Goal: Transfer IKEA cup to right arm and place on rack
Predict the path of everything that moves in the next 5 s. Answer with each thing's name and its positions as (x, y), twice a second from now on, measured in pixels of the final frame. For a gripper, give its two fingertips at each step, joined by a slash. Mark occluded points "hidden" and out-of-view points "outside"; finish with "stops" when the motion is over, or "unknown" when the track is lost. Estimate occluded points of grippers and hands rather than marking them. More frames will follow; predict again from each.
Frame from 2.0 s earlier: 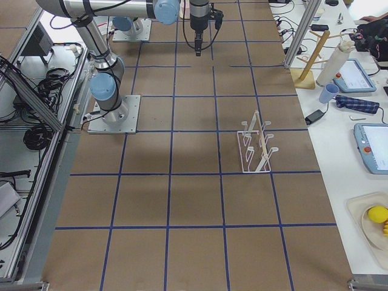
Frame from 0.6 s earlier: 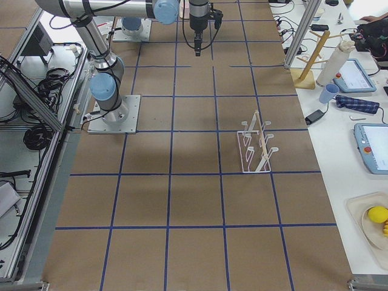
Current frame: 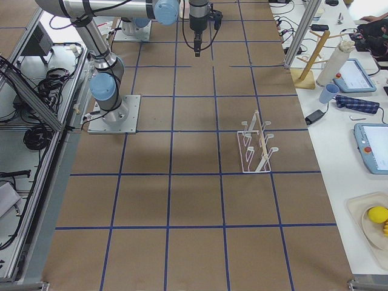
robot's right gripper: (199, 44)/(198, 57) (199, 45)/(197, 57) (199, 45)/(198, 57) (199, 45)/(198, 57) (199, 45)/(197, 57) (199, 45)/(198, 57) (200, 43)/(198, 55) (201, 38)/(199, 52) (202, 21)/(200, 38) outside/(203, 17) outside/(206, 3)

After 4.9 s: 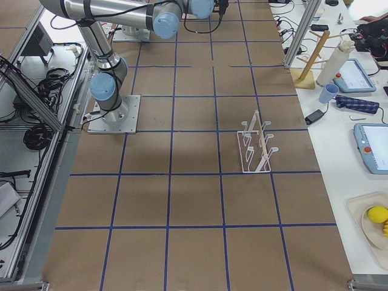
robot's right gripper: outside/(205, 4) outside/(208, 0) outside/(209, 2) outside/(210, 1) outside outside outside outside outside outside outside

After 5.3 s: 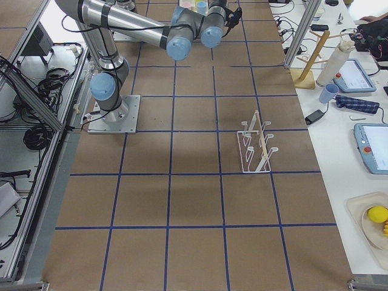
pale grey plastic cup: hidden hidden (215, 47) (219, 67) (225, 84) (232, 96) (239, 109) (243, 116) (246, 119) (245, 122) (243, 124)
robot's right gripper: outside (229, 5)/(223, 18) (221, 33)/(216, 46) (216, 61)/(216, 72) (228, 81)/(229, 91) (237, 93)/(238, 104) (241, 104)/(241, 114) (243, 109)/(243, 120) (246, 113)/(246, 124) (244, 115)/(244, 126) (243, 117)/(243, 128)

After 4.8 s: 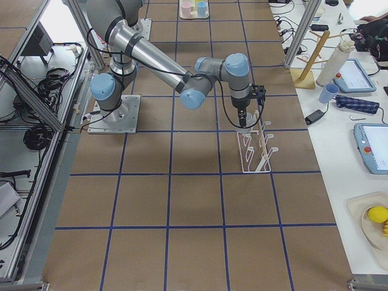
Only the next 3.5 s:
robot's right gripper: (243, 116)/(244, 126) (242, 118)/(242, 129) (242, 120)/(242, 131) (242, 118)/(242, 132) (237, 108)/(237, 124) (217, 82)/(216, 98) (208, 54)/(206, 68) (200, 42)/(198, 54)

